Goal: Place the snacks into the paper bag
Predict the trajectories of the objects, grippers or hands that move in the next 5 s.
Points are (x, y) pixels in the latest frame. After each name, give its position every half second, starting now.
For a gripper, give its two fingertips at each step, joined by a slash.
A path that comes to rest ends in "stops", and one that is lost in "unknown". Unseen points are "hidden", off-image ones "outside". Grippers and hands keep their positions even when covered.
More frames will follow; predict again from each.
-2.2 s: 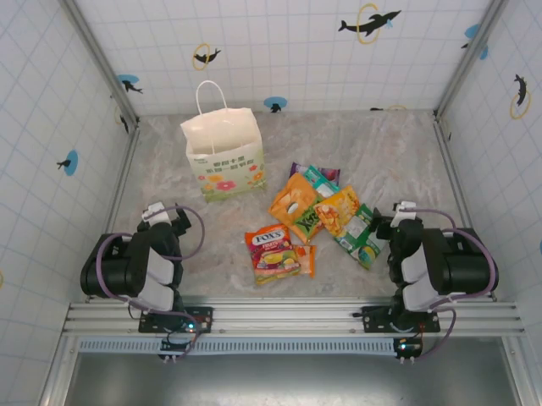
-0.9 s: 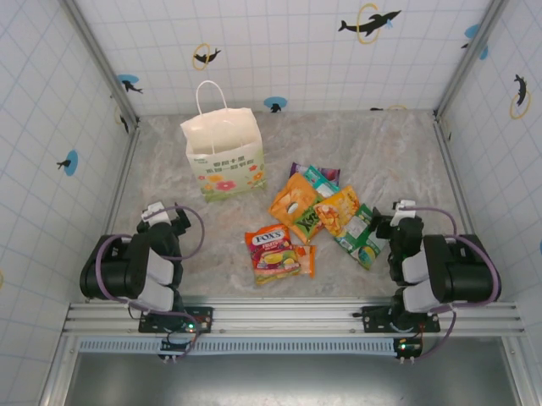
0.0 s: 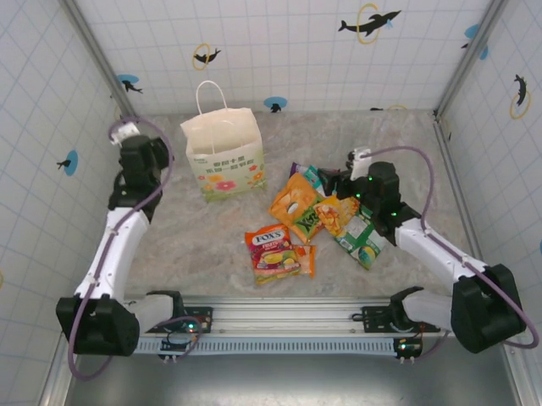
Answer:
white floral paper bag: (225, 155) (225, 155) (225, 155) (225, 155) (225, 155) (225, 153) (215, 162) (204, 171) (203, 179) (205, 187) (207, 192)
robot's left gripper: (137, 153)/(159, 141) (155, 128)/(174, 118) (174, 139)/(190, 131) (179, 139)/(192, 132) (185, 139)/(194, 134) (190, 137)/(190, 137) (181, 131)/(181, 131) (174, 138)/(174, 138) (172, 148)/(172, 148) (183, 164)/(183, 164) (159, 153)/(179, 153)
robot's right gripper: (319, 171)/(345, 164) (276, 182)/(299, 165) (260, 181)/(282, 162) (253, 178)/(274, 158) (253, 178)/(273, 158) (260, 173)/(282, 154) (266, 169)/(288, 150) (276, 179)/(292, 154) (261, 198)/(271, 171) (257, 207)/(263, 179) (250, 198)/(256, 172)

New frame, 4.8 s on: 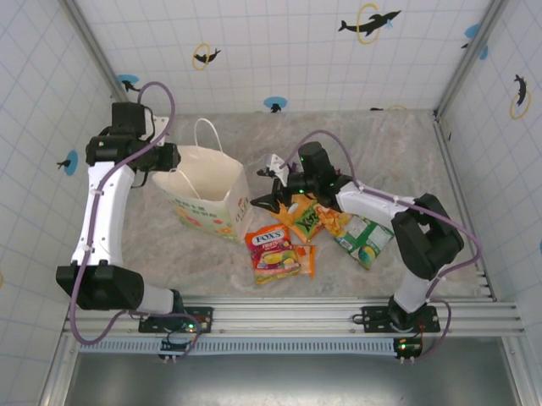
robot's left gripper: (166, 158)/(179, 159) (132, 144)/(161, 138) (113, 187)/(136, 171) (140, 233)/(160, 218) (152, 221)/(170, 206) (160, 208)/(176, 194) (173, 197)/(188, 186) (165, 198)/(181, 184) (149, 189)/(167, 175) (151, 202)/(166, 190) (167, 196)/(180, 186)
robot's right gripper: (251, 202)/(257, 175) (249, 195)/(254, 169) (248, 189)/(254, 164) (245, 190)/(249, 165) (241, 208)/(242, 184) (242, 228)/(244, 202) (237, 244)/(240, 218) (245, 228)/(256, 202) (244, 221)/(259, 195) (244, 202)/(261, 185) (247, 198)/(264, 185)

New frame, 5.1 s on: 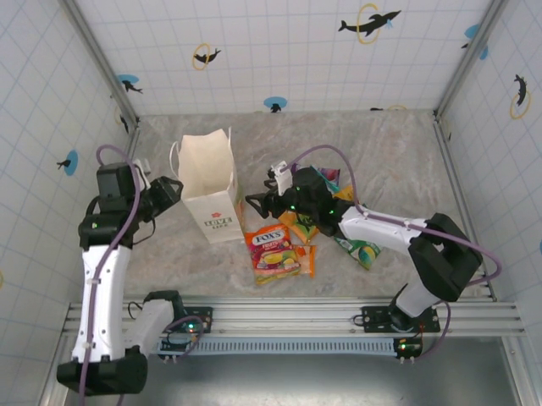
white floral paper bag: (211, 187) (210, 184) (209, 184) (210, 184) (211, 182) (212, 182) (213, 180) (213, 177) (215, 177) stops
green snack packet: (364, 237) (364, 237) (364, 237) (364, 237) (364, 237) (364, 237) (364, 236) (363, 235) (357, 230) stops
yellow snack packet: (338, 211) (338, 211) (338, 211) (338, 211) (338, 211) (338, 211) (337, 210) (336, 209) (332, 205) stops
robot's left gripper: (169, 193)/(181, 184) (172, 180)/(184, 173) (171, 176)/(180, 171) (178, 173)/(178, 173) (180, 172)/(180, 171) (182, 172)/(182, 171) (182, 171)/(182, 171) (183, 168)/(183, 167) stops
robot's right gripper: (247, 198)/(264, 184) (252, 200)/(269, 186) (256, 198)/(274, 186) (264, 196)/(282, 185) (282, 195)/(301, 189) (342, 206)/(363, 210) (369, 238)/(382, 251) (372, 236)/(381, 247) (373, 238)/(374, 240) (378, 222)/(378, 222) (368, 229)/(378, 242)

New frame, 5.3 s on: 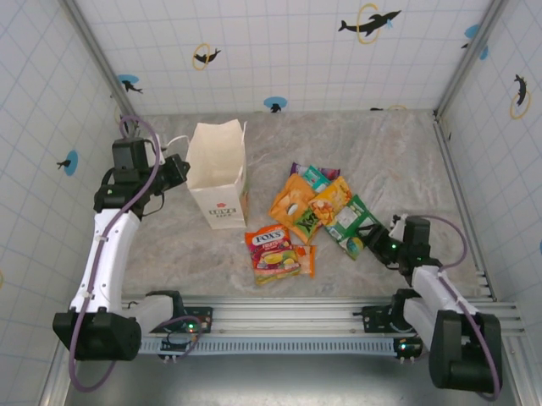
green snack packet: (354, 227) (347, 220) (344, 214) (342, 211) (338, 217) (334, 229) (334, 234) (335, 234) (336, 233) (336, 233) (346, 227)
yellow snack packet: (330, 200) (324, 196) (319, 194) (316, 194) (318, 195) (322, 196) (323, 196) (323, 196) (323, 196) (323, 196) (329, 191)
teal snack packet: (318, 184) (309, 183) (304, 184) stops
robot's right gripper: (355, 230)/(365, 241) (353, 221)/(363, 232) (355, 221)/(359, 225) (359, 220)/(359, 220) (351, 216)/(351, 216) (348, 242)/(349, 242) (345, 221)/(362, 224) (325, 249)/(346, 238) (325, 257)/(344, 243) (324, 261)/(341, 246) (332, 248)/(347, 235)

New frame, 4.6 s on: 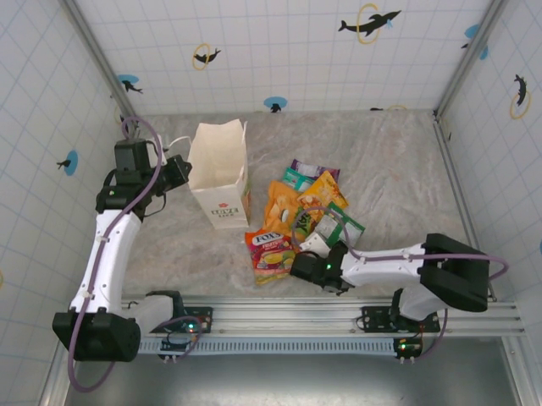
green snack packet: (336, 233) (348, 226) (342, 218) (330, 194) (308, 146) (260, 88) (218, 105) (221, 127) (224, 139) (220, 188) (220, 188)
yellow snack packet: (323, 196) (330, 189) (332, 188) (331, 191) stops
robot's right gripper: (325, 261)/(342, 246) (338, 246)/(348, 237) (343, 233)/(345, 232) (339, 207)/(342, 205) (321, 158)/(324, 157) (276, 98)/(279, 96) (235, 115)/(238, 114) (232, 136)/(235, 136) (234, 143)/(237, 143) (228, 145)/(239, 144) (273, 151)/(285, 148)

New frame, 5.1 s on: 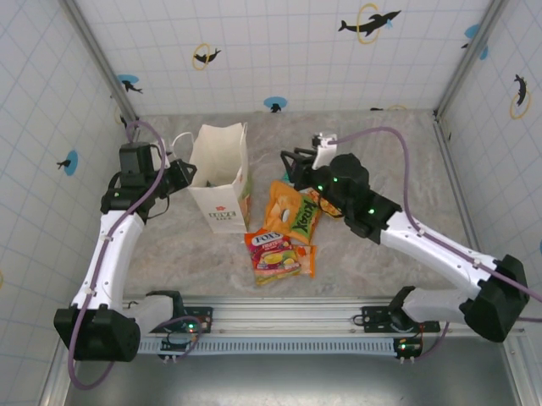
yellow snack packet: (330, 194) (330, 194) (333, 194) (333, 194) (333, 193) (334, 186) (330, 147) (266, 95) (210, 118) (202, 135) (207, 140)
robot's right gripper: (282, 154)/(293, 151) (337, 193)/(346, 198) (340, 205)/(347, 214) (339, 206)/(344, 214) (340, 203)/(344, 211) (343, 197)/(343, 198) (344, 161)/(345, 161) (288, 107)/(289, 107) (231, 125)/(232, 124) (229, 131)/(230, 130) (227, 132)/(227, 131)

